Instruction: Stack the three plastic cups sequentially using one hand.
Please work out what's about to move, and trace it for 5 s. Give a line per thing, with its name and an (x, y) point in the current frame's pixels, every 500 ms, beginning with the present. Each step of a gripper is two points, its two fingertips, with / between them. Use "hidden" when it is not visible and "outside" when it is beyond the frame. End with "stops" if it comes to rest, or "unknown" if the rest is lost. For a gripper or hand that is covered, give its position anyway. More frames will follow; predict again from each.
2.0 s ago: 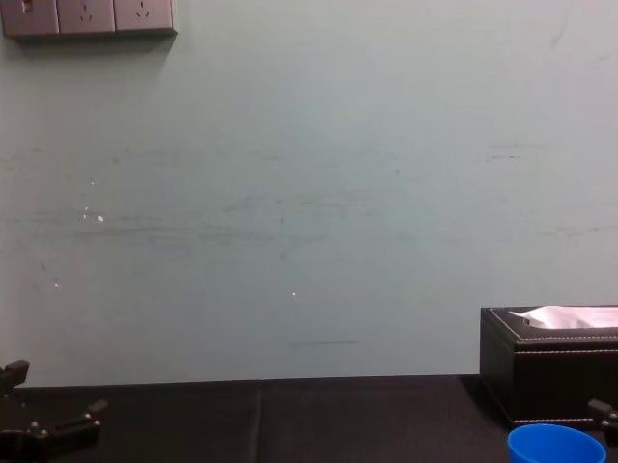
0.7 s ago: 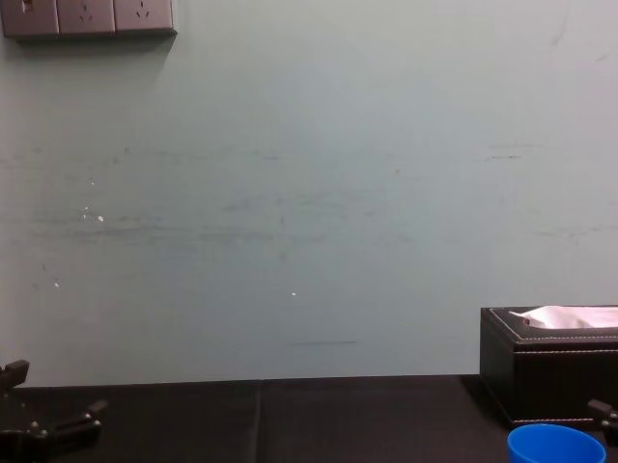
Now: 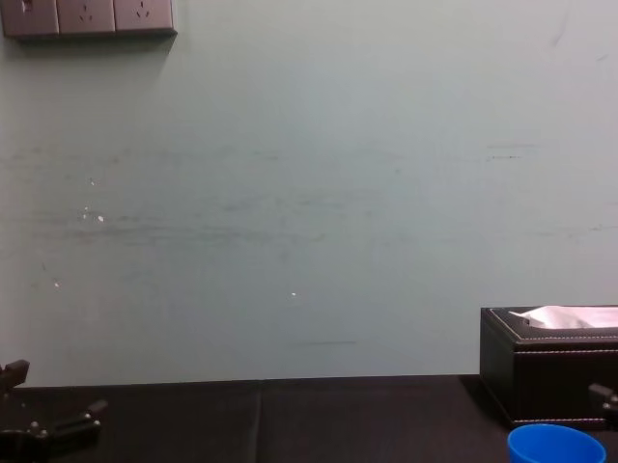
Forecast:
right gripper: (594, 392)/(616, 367) outside outside outside outside outside outside (608, 461)/(608, 461) (591, 461)/(604, 461) (570, 461)/(595, 458) (536, 461)/(579, 461)

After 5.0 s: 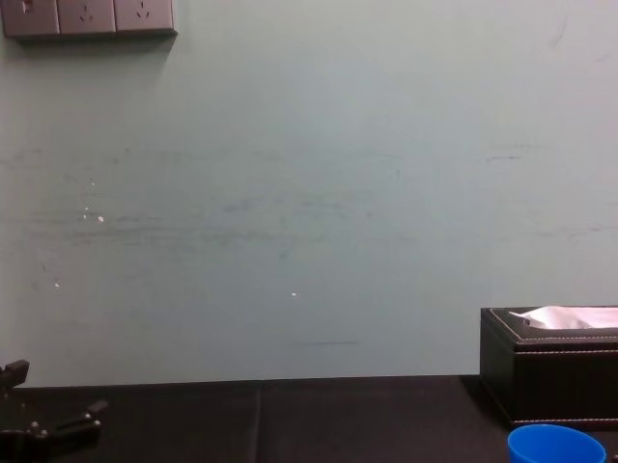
blue plastic cup: (556, 448) (556, 448) (555, 448) (558, 442) (570, 407) (562, 339) (543, 328) (523, 356) (505, 378) (488, 400) (474, 415)
right gripper: (536, 461)/(579, 461) (524, 461)/(570, 461) (526, 461)/(566, 461) (531, 458)/(568, 453) (544, 420)/(582, 395) (537, 341)/(576, 323) (517, 333)/(556, 309) (498, 366)/(537, 333) (481, 396)/(519, 358) (463, 426)/(501, 383) (449, 448)/(487, 402)

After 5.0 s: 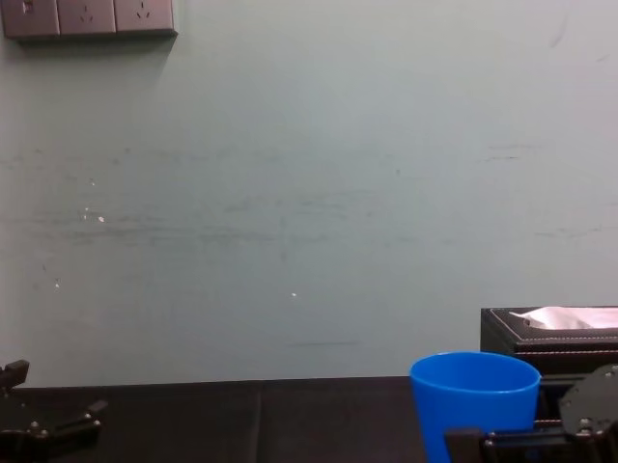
right gripper: (449, 448)/(487, 401) (450, 460)/(487, 409) (454, 461)/(490, 417) (454, 461)/(491, 422) (448, 461)/(497, 421) (450, 453)/(502, 401) (489, 401)/(541, 348) outside outside outside outside

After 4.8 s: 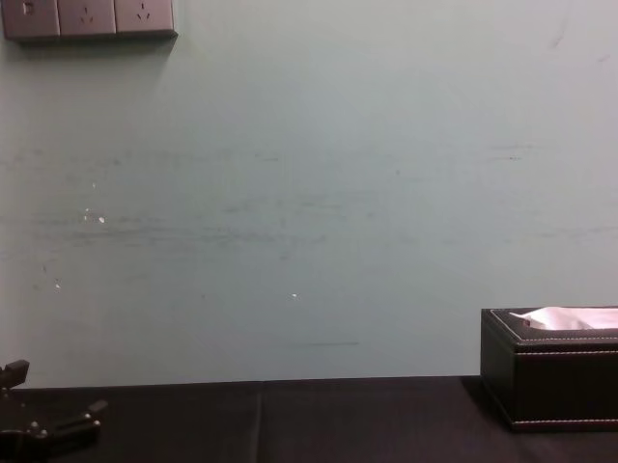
purple plastic cup: hidden hidden hidden hidden hidden hidden hidden hidden (596, 446) (569, 428) (537, 407)

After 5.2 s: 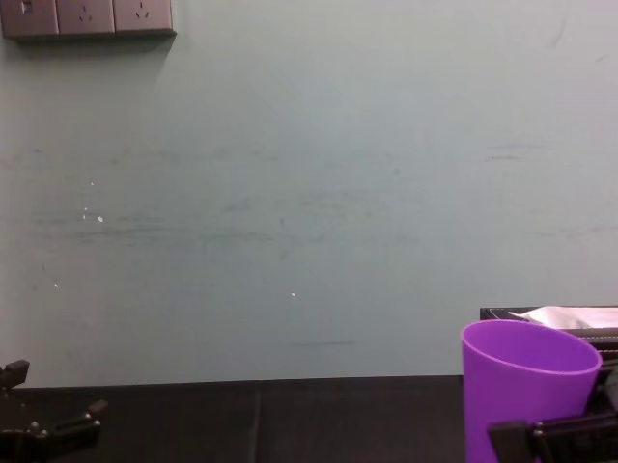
purple plastic cup: (523, 398) (510, 402) (496, 407) (484, 412) (481, 421) (483, 428) (473, 458) stops
right gripper: (493, 444)/(533, 395) (479, 451)/(519, 401) (464, 457)/(504, 407) (451, 461)/(492, 415) (447, 461)/(488, 432) (447, 461)/(488, 445) (436, 461)/(490, 445) (439, 461)/(485, 407) (495, 409)/(559, 368) (536, 371)/(615, 343) (521, 397)/(602, 368)

